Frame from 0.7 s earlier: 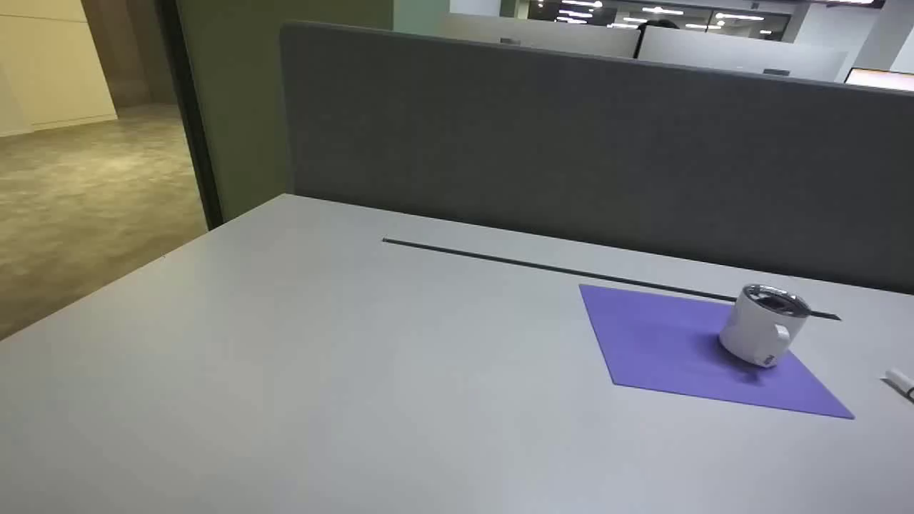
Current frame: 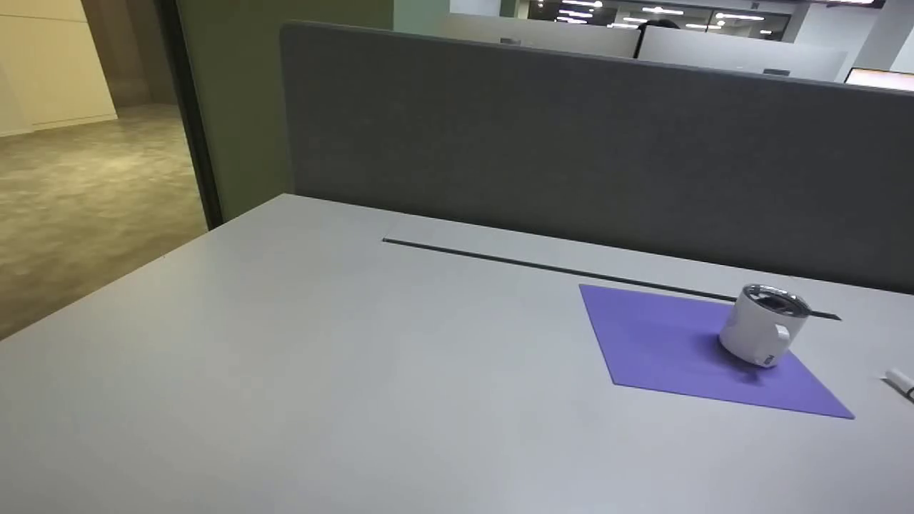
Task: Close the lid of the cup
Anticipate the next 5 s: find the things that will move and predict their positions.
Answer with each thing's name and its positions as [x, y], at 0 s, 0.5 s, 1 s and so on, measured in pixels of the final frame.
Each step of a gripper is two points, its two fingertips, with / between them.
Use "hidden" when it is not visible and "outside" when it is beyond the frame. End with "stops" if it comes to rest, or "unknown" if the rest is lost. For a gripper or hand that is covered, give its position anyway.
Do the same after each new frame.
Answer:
black robot gripper: outside outside outside outside outside [907, 164]/[913, 166] [855, 192]/[863, 193] [813, 228]/[822, 229] [794, 260]/[803, 261] [788, 266]/[797, 268] [783, 273]/[791, 276]

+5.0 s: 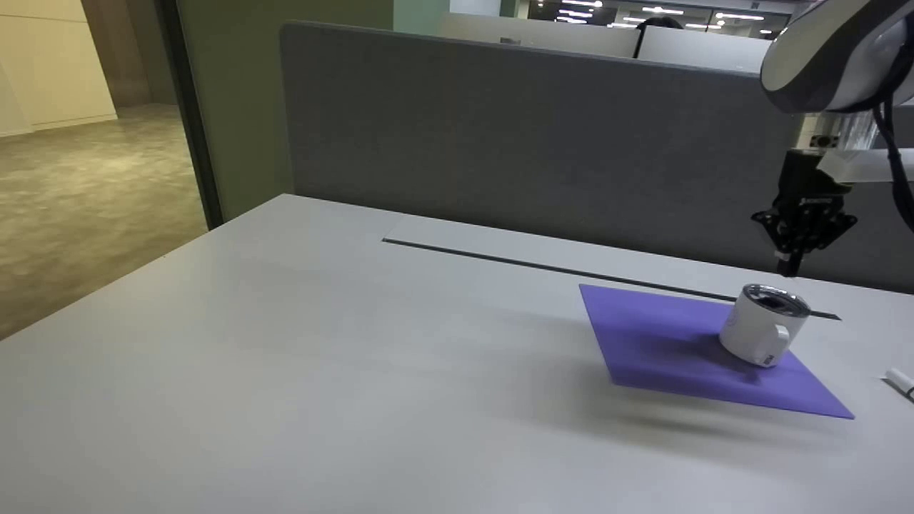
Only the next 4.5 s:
black robot gripper: [783, 273]/[791, 276] [781, 282]/[790, 285] [780, 292]/[788, 294] [778, 301]/[787, 303] [775, 300]/[784, 301] [771, 300]/[780, 301] [770, 300]/[778, 301] [795, 276]/[805, 277] [817, 246]/[842, 247] [819, 226]/[874, 227]

